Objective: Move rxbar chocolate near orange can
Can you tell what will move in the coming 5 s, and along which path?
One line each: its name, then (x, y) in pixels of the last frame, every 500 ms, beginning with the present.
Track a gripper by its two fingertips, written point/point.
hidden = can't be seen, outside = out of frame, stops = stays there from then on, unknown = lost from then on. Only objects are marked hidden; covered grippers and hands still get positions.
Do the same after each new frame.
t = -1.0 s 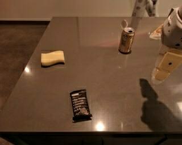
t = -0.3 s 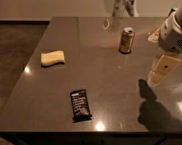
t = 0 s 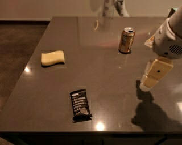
black chocolate RXBAR: (80, 105) (80, 105) (80, 105) (80, 105) (80, 105) (80, 105) (80, 105) (80, 105) (80, 105) (81, 101) (87, 95)
robot gripper with tan fingers: (144, 89)/(143, 80) (132, 96)/(131, 86) (119, 102)/(118, 93) (113, 106)/(113, 97) (104, 112)/(105, 103) (92, 118)/(93, 109) (81, 124)/(83, 114) (73, 129)/(76, 118) (70, 125)/(75, 113) (78, 114)/(81, 106) (86, 102)/(88, 97)

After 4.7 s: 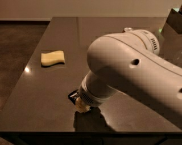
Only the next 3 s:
black chocolate RXBAR: (81, 100) (89, 93) (98, 86) (106, 71) (115, 61) (119, 55) (124, 50)
robot gripper with tan fingers: (81, 111)/(83, 104) (89, 98)/(91, 94) (98, 86)/(99, 84) (107, 70)/(108, 69) (116, 59)/(118, 58) (120, 52)/(122, 51) (125, 47)/(126, 46)

